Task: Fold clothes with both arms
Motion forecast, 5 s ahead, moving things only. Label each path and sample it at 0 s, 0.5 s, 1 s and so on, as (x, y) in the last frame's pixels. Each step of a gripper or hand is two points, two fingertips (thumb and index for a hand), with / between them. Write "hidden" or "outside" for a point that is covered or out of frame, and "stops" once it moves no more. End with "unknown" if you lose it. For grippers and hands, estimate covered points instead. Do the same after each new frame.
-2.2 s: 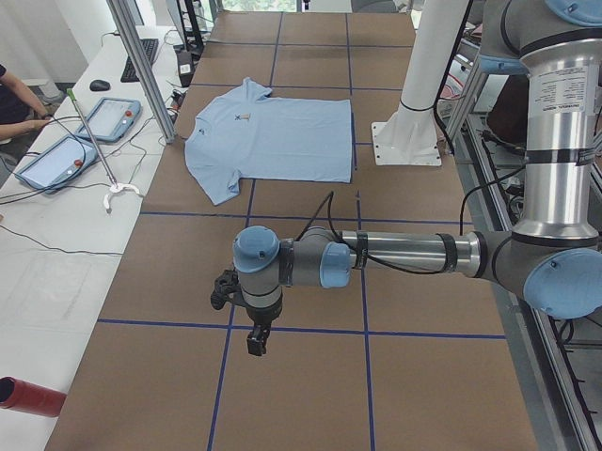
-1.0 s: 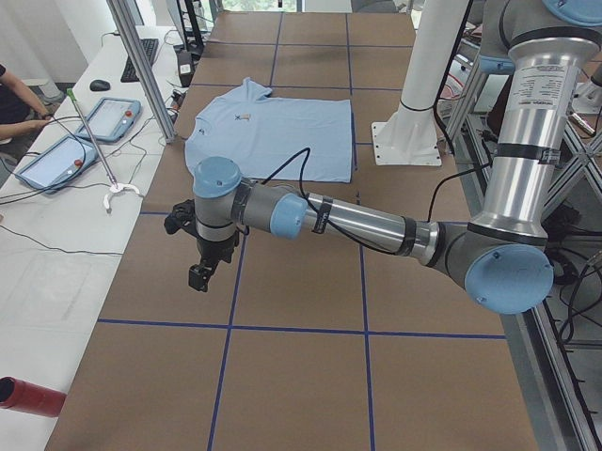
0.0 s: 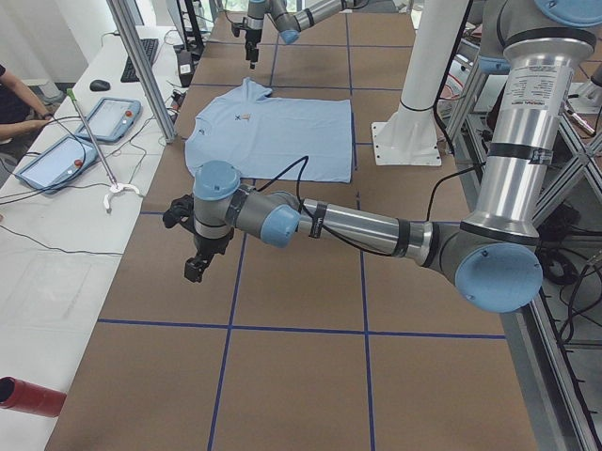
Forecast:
robot's left gripper: (198, 279)/(220, 254) (198, 278)/(220, 253) (198, 278)/(220, 254) (198, 278)/(220, 253) (197, 278)/(219, 253) (197, 277)/(219, 253) (196, 275)/(219, 251) (196, 272)/(218, 247) (196, 271)/(218, 247) (195, 267)/(216, 243) (193, 264)/(215, 240)
robot's right gripper: (253, 70)/(249, 62) (250, 80)/(246, 72) (251, 84)/(248, 77) (250, 86)/(247, 79) (248, 84)/(248, 83) (250, 83)/(250, 83) (246, 101)/(246, 100) (236, 116)/(236, 116) (231, 113)/(231, 105) (223, 106)/(225, 95) (216, 107)/(217, 95)

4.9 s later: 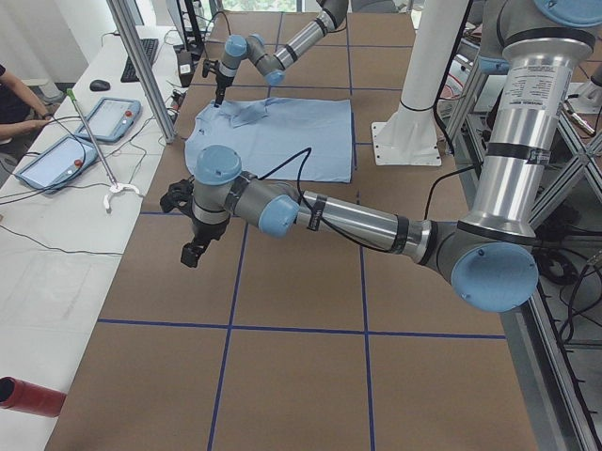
robot's left gripper: (193, 264)/(215, 240) (193, 264)/(215, 240) (193, 263)/(215, 239) (192, 259)/(214, 235) (202, 231)/(217, 207) (216, 193)/(222, 173) (207, 195)/(209, 176) (208, 202)/(210, 186) (204, 203)/(206, 189) (207, 201)/(208, 191) (209, 196)/(210, 188)
robot's right gripper: (217, 107)/(218, 95) (216, 104)/(216, 99) (215, 94)/(215, 93) (214, 93)/(214, 90) (214, 84)/(213, 73) (236, 62)/(235, 52) (250, 53)/(249, 43) (253, 56)/(251, 46) stops

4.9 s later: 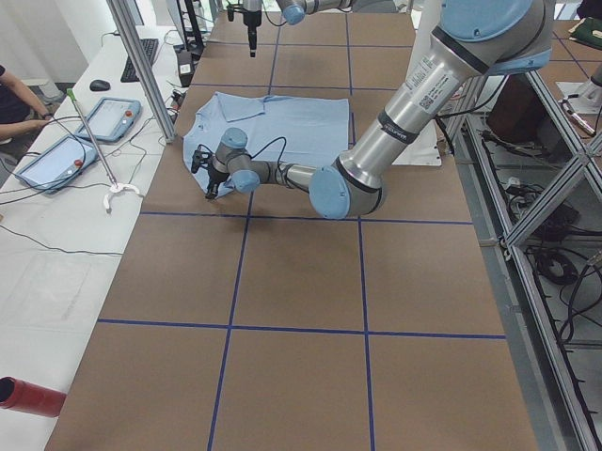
robot's left gripper: (208, 198)/(210, 190) (212, 189)/(212, 188) (212, 180)/(212, 179) (222, 142)/(222, 142) (224, 136)/(224, 136) (221, 136)/(221, 135) (219, 134)/(219, 134) (222, 130)/(222, 130) (229, 128)/(229, 128) (230, 128)/(230, 125) (231, 135)/(230, 118)

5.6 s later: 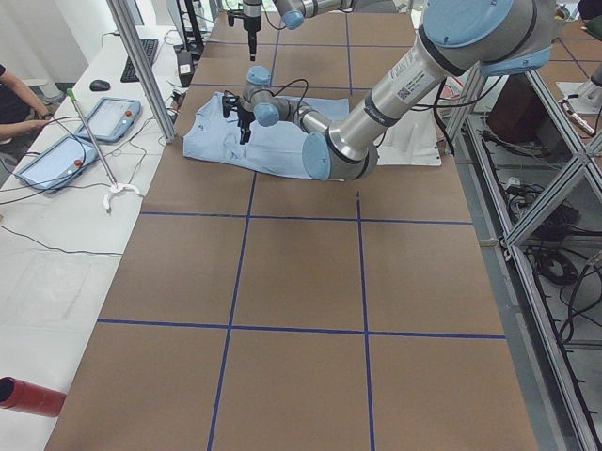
robot's left gripper: (241, 144)/(239, 128) (243, 145)/(241, 132) (239, 150)/(237, 140) (242, 149)/(242, 143) (243, 150)/(242, 146) (242, 149)/(242, 148) (242, 146)/(242, 146) stops

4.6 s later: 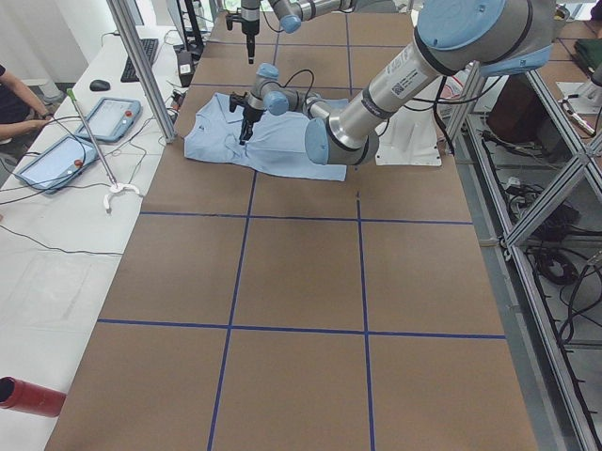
human hand: (46, 120)/(52, 122) (46, 120)/(52, 122) (34, 107)/(41, 111) (14, 83)/(21, 91) (20, 87)/(27, 95) (32, 96)/(37, 103) (40, 108)/(45, 113) (43, 116)/(50, 120) stops
robot's left gripper: (242, 145)/(241, 141) (241, 144)/(241, 143) (241, 142)/(241, 142) (243, 141)/(243, 140) (245, 140)/(245, 140) (252, 142)/(252, 142) (255, 143)/(255, 143) (257, 144)/(257, 142) (257, 143)/(265, 131) (270, 156)/(278, 142) (287, 162)/(295, 145)
robot's right gripper: (252, 65)/(251, 55) (252, 65)/(251, 55) (252, 65)/(251, 55) (251, 65)/(251, 55) (251, 65)/(251, 55) (251, 65)/(251, 55) (251, 65)/(251, 55) (251, 65)/(251, 55) (252, 65)/(252, 55) (269, 70)/(270, 62) (310, 81)/(311, 74)

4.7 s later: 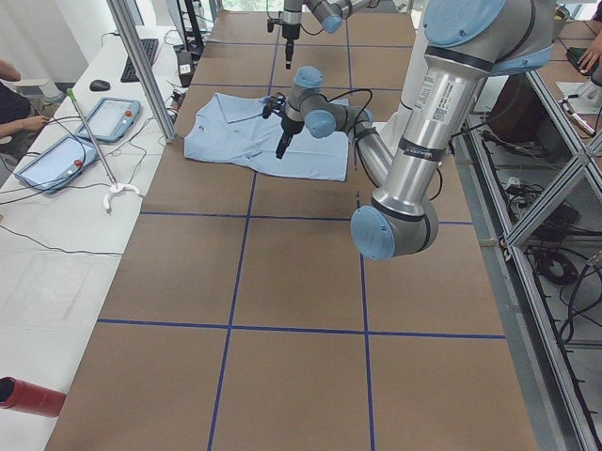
robot's left gripper: (279, 158)/(287, 142) (290, 162)/(297, 144) (292, 162)/(298, 143) (293, 162)/(299, 144) (293, 163)/(299, 145) (292, 163)/(298, 145) (293, 165)/(299, 147) (315, 167)/(317, 148) (340, 172)/(337, 155) (342, 184)/(338, 168) (342, 183)/(338, 169)
robot's right gripper: (288, 71)/(289, 64) (329, 97)/(330, 88) (348, 107)/(347, 97) (348, 108)/(348, 97) (347, 108)/(347, 98) (347, 104)/(347, 101) (347, 102)/(347, 101) (345, 101)/(345, 101) stops

